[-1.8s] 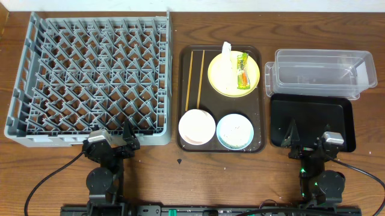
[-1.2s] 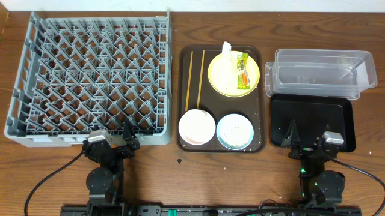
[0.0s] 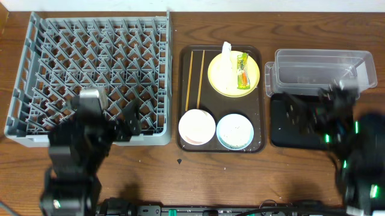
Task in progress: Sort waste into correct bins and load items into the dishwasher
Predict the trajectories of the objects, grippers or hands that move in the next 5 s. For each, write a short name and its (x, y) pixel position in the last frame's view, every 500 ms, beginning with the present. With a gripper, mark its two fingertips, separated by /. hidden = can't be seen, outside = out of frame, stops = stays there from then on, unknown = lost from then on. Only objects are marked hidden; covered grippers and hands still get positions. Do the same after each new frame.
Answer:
crumpled white napkin: (226, 61) (226, 61) (226, 63) (225, 72) (246, 75) (274, 75) (298, 75) (306, 73) (306, 73) hidden hidden
robot's left gripper: (107, 101)/(137, 99) (115, 100)/(144, 96) stops
robot's right gripper: (282, 90)/(315, 88) (252, 54)/(280, 52) (220, 60)/(238, 58) (224, 72)/(224, 72) (271, 39)/(271, 39) (311, 64)/(313, 66) (259, 44)/(275, 46) (236, 64)/(249, 63) (244, 73)/(244, 73) (312, 53)/(312, 53) (302, 52)/(312, 58)

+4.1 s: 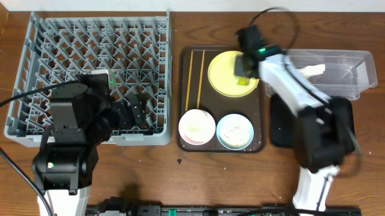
green and orange snack wrapper: (242, 68) hidden hidden hidden (306, 76) (306, 76) (306, 76) (306, 76) (306, 76) (306, 76) hidden
white cup: (197, 126) (197, 126) (197, 126) (197, 126) (197, 126) (199, 117) (202, 103) (194, 108) (187, 109) (188, 107) (153, 108)
robot's left gripper: (115, 100)/(144, 96) (115, 101)/(144, 97) (115, 101)/(144, 97) (115, 101)/(144, 97) (116, 104)/(145, 100) (123, 104)/(151, 101) (157, 98)/(174, 98) (176, 110)/(182, 113) (179, 113)/(181, 116) (178, 110)/(183, 114) (139, 120)/(154, 112)
robot's right gripper: (249, 68)/(249, 68) (314, 56)/(317, 59) (290, 49)/(302, 55) (217, 98)/(231, 94) (200, 117)/(211, 112) (212, 121)/(212, 121) (216, 84)/(216, 84) (198, 97)/(198, 97) (190, 96)/(190, 96) (188, 100)/(191, 84) (225, 89)/(234, 83)

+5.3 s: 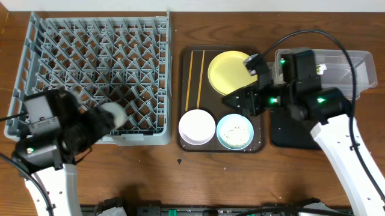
white cup: (111, 115) (93, 121) (100, 121) hidden hidden hidden hidden hidden hidden hidden hidden
light blue bowl: (235, 131) (235, 131) (235, 131) (235, 131) (235, 131) (240, 129) (248, 126) (249, 125) (250, 126) (267, 121) (284, 116)
rice and food scraps: (235, 133) (235, 133) (235, 133) (235, 133) (235, 133) (240, 131) (247, 127) (249, 127) (251, 128) (270, 129) (288, 131)
robot's left gripper: (92, 132)/(108, 117) (80, 130)/(96, 115) (85, 130)/(104, 111) (112, 115)/(137, 108) (117, 117)/(143, 112) stops
robot's right gripper: (222, 100)/(235, 94) (213, 107)/(227, 99) (211, 109)/(226, 99) (218, 115)/(229, 114) (225, 129)/(229, 129) (251, 127)/(251, 127) (242, 118)/(253, 119) (228, 125)/(235, 124) (233, 128)/(233, 128) (254, 105)/(254, 105) (284, 106)/(284, 106)

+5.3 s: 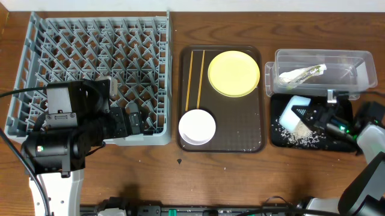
light blue bowl: (294, 113) (297, 108) (298, 108) (281, 113) (259, 119) (248, 120) (246, 117) stops
robot's left gripper: (114, 119)/(146, 113) (114, 119)/(146, 113) (114, 119)/(146, 113) (115, 119)/(146, 113) (115, 119)/(146, 113) (115, 119)/(146, 113) (116, 100)/(146, 94) (170, 75)/(199, 78) (189, 77)/(201, 78) (194, 85)/(204, 87) (201, 88)/(202, 88)
robot's right gripper: (293, 107)/(293, 107) (297, 105)/(297, 105) (298, 103)/(298, 103) (295, 102)/(295, 102) (249, 114)/(249, 114) (234, 123)/(236, 122) (241, 102)/(258, 99) (267, 94)/(283, 97) (265, 100)/(282, 103) (264, 100)/(281, 104) (264, 103)/(281, 107)

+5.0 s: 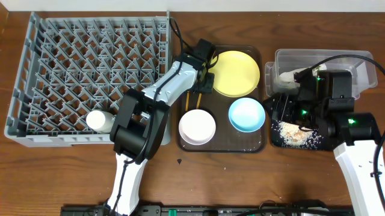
wooden chopstick: (202, 79) (185, 78) (156, 73) (157, 76) (157, 79) stops
wooden chopstick: (189, 80) (189, 80) (189, 80) (189, 80) (189, 80) (189, 80) (183, 76) (177, 72) hidden (163, 94) (163, 94)
robot's left gripper: (201, 88)/(202, 88) (183, 68)/(184, 68) (154, 75)/(155, 75) (159, 69)/(163, 69) (185, 71)/(194, 72) (186, 78)/(194, 80) (195, 82)/(195, 82) (176, 65)/(178, 65) (156, 80)/(158, 79) (151, 85)/(159, 85) (113, 90)/(143, 88)
robot's right gripper: (264, 103)/(281, 107) (264, 103)/(281, 108) (264, 104)/(281, 108) (264, 104)/(281, 108) (264, 104)/(281, 108) (264, 104)/(281, 108) (264, 104)/(281, 109) (264, 105)/(280, 109) (264, 105)/(280, 109) (264, 105)/(280, 109) (254, 105)/(271, 105)

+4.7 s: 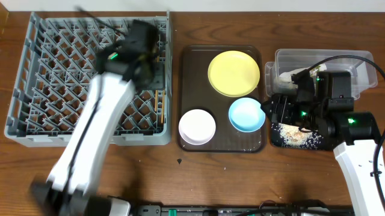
light blue bowl: (247, 115) (247, 115) (247, 115) (247, 115) (247, 115) (245, 115) (221, 102) (154, 77) (108, 69) (113, 71) (125, 78)
robot's left gripper: (137, 80)/(157, 79) (108, 97)/(142, 94) (105, 99)/(142, 96) (162, 92)/(189, 97) (209, 100)/(227, 105) (228, 111)/(234, 112) (220, 96)/(221, 97) (120, 69)/(121, 69) (93, 68)/(94, 68) (100, 68)/(101, 68) (119, 68)/(126, 72)
robot's right gripper: (262, 106)/(278, 109) (247, 105)/(264, 102) (235, 114)/(253, 110) (265, 97)/(286, 99) (328, 100)/(357, 120) stops

